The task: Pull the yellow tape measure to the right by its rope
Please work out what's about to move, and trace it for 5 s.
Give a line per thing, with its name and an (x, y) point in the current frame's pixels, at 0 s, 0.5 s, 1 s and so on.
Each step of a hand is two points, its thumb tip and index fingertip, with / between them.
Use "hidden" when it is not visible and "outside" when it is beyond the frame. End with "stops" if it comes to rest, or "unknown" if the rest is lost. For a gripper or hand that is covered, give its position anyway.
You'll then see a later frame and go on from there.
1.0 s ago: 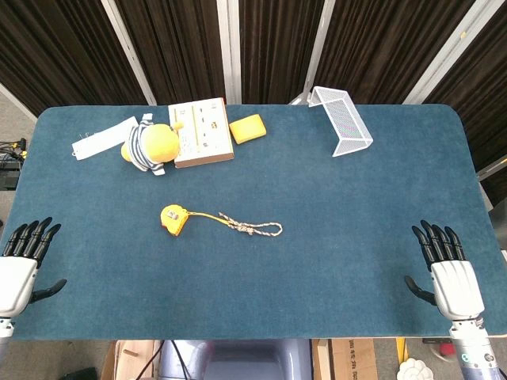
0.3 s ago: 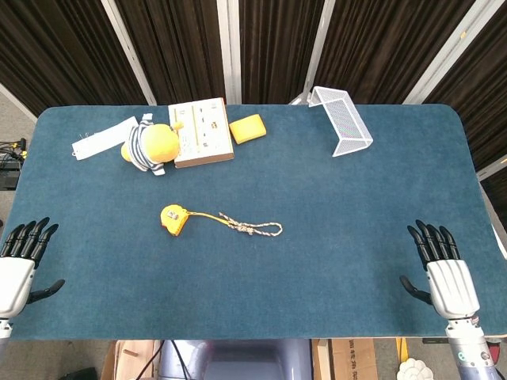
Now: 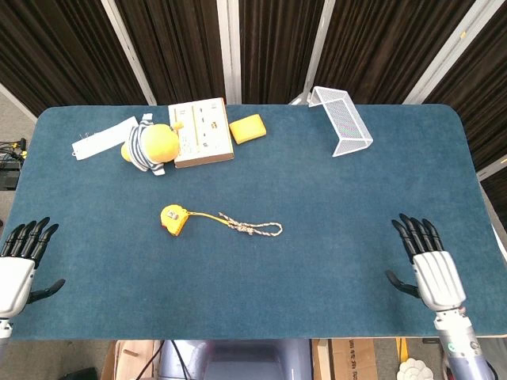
yellow tape measure with rope: (174, 219) (174, 219) (174, 219) (174, 219) (174, 219) (174, 219) (174, 219) (174, 219) (174, 219) (185, 220) (212, 224)
right robot hand: (387, 272)/(393, 221) (318, 258)/(311, 230) (279, 254)/(275, 234) (280, 241)/(279, 226) (278, 238)/(279, 227) (274, 241)/(275, 228) (274, 237)/(274, 230) (275, 234)/(275, 230) (276, 234)/(276, 230) (294, 228)/(295, 224) (323, 219)/(324, 215)

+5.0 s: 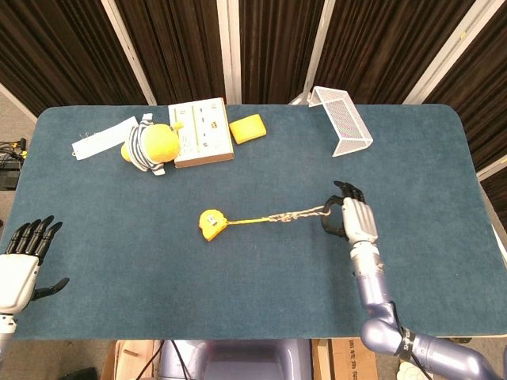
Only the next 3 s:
yellow tape measure with rope: (212, 224) (256, 224) (304, 220) (339, 217) (361, 216) (369, 216) (369, 216)
right robot hand: (323, 219)/(324, 215) (366, 207)/(367, 203) (416, 197)/(417, 193) (447, 195)/(454, 186) (453, 199)/(471, 180) (435, 221)/(458, 183) (418, 259)/(433, 211)

